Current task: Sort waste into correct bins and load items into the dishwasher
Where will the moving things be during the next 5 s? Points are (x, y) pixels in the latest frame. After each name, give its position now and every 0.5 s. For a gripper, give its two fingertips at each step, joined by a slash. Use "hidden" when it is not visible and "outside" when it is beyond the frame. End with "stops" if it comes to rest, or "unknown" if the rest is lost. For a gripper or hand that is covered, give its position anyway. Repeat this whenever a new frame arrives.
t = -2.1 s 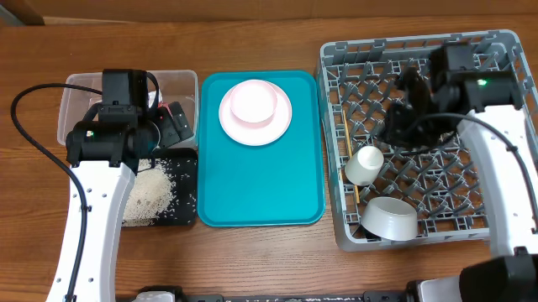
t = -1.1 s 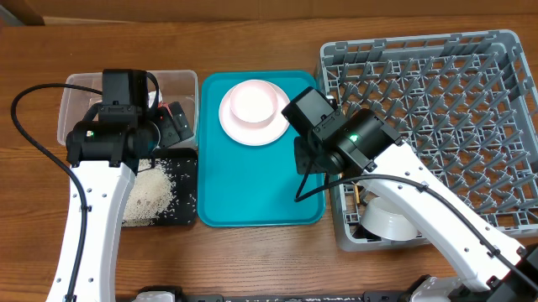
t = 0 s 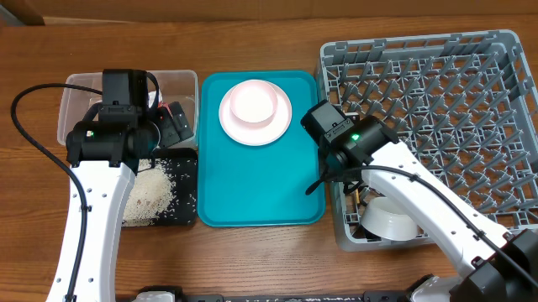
small pink bowl: (253, 102) (253, 102) (253, 102) (253, 102) (253, 102) (253, 102) (253, 102) (253, 102) (254, 102) (262, 102) (271, 102)
robot's right gripper: (335, 170)/(354, 169) (330, 160)/(347, 160) (333, 158)/(343, 158) (332, 158)/(338, 158) (330, 157)/(336, 157) (327, 156)/(333, 155) (278, 90)/(288, 87) (233, 112)/(245, 104) (240, 122)/(252, 114) (263, 132)/(276, 124) (263, 109)/(279, 100)

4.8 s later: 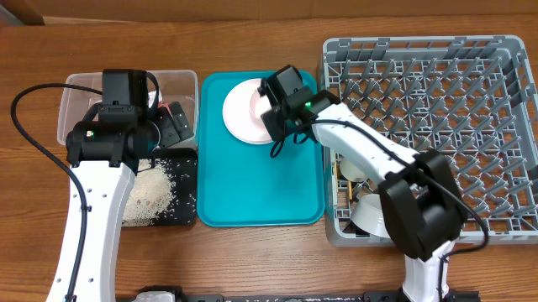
small pink bowl: (272, 102) (271, 102) (271, 102) (271, 102) (271, 102) (271, 102) (261, 101) (292, 98) (322, 95) (347, 95) (350, 105)
robot's right gripper: (266, 124)/(281, 115) (248, 109)/(264, 99) (242, 123)/(256, 113) (246, 125)/(255, 117) (250, 126)/(258, 120) (255, 126)/(260, 122) (237, 109)/(237, 109) (335, 35)/(335, 35) (350, 72)/(350, 72) (358, 83)/(357, 87) (396, 85)/(395, 98)

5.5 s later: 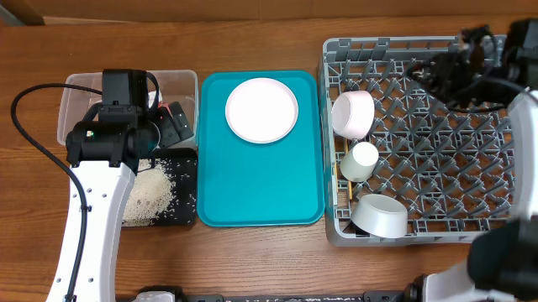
pink plate: (261, 111) (261, 111) (261, 111) (261, 111) (261, 111) (261, 115) (251, 141) (245, 157) (246, 157) (269, 129) (322, 61)
robot's right gripper: (402, 76)/(413, 84) (268, 108)/(288, 108) (253, 118)/(254, 117) (248, 122)/(248, 122) (255, 137)/(255, 137) (259, 145)/(259, 145) (238, 171)/(238, 171) (239, 173)/(245, 172) (273, 142)/(283, 140) (282, 151)/(285, 151) (294, 89)/(294, 89)

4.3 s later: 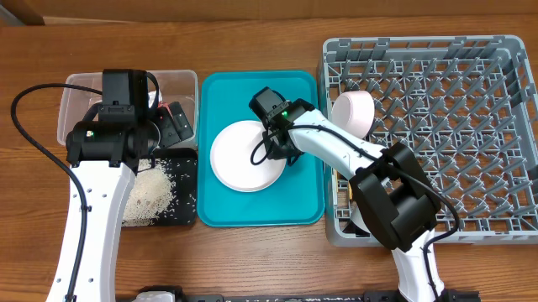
pink plate: (248, 156) (300, 89) (353, 21) (401, 59) (404, 77) (397, 82) stops
robot's right gripper: (280, 152)/(288, 150) (284, 141)/(284, 141) (415, 29)/(415, 28) (464, 57)/(464, 57) (446, 69)/(447, 69) (426, 76)/(457, 73) (402, 71)/(441, 71) (389, 59)/(442, 64) (388, 60)/(440, 64) (415, 57)/(474, 64) (512, 109)/outside

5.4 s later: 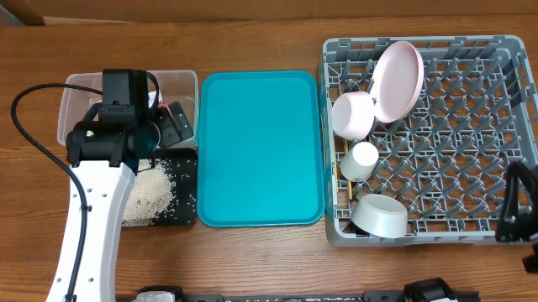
robot's left gripper: (139, 143)/(182, 123) (139, 143)/(182, 123) (139, 143)/(182, 123) (139, 143)/(182, 123) (139, 143)/(182, 123) (139, 143)/(182, 123) (139, 143)/(182, 123) (139, 143)/(182, 123) (145, 139)/(191, 122) (150, 163)/(200, 152) (160, 150)/(205, 146)
robot's right gripper: (530, 164)/outside (502, 182)/outside (433, 163)/(472, 156) (398, 164)/(430, 161) (381, 172)/(417, 171) (375, 175)/(416, 169) stops

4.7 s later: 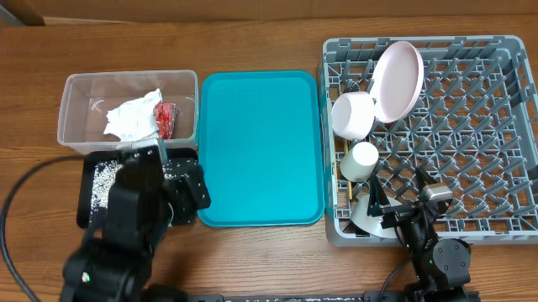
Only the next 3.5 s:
robot's left gripper: (154, 177)/(201, 167) (157, 142)/(203, 144) (156, 166)/(199, 169) (168, 177)/(207, 179) (159, 177)/(201, 178) (159, 177)/(200, 178) (153, 178)/(194, 177) (153, 178)/(194, 177)

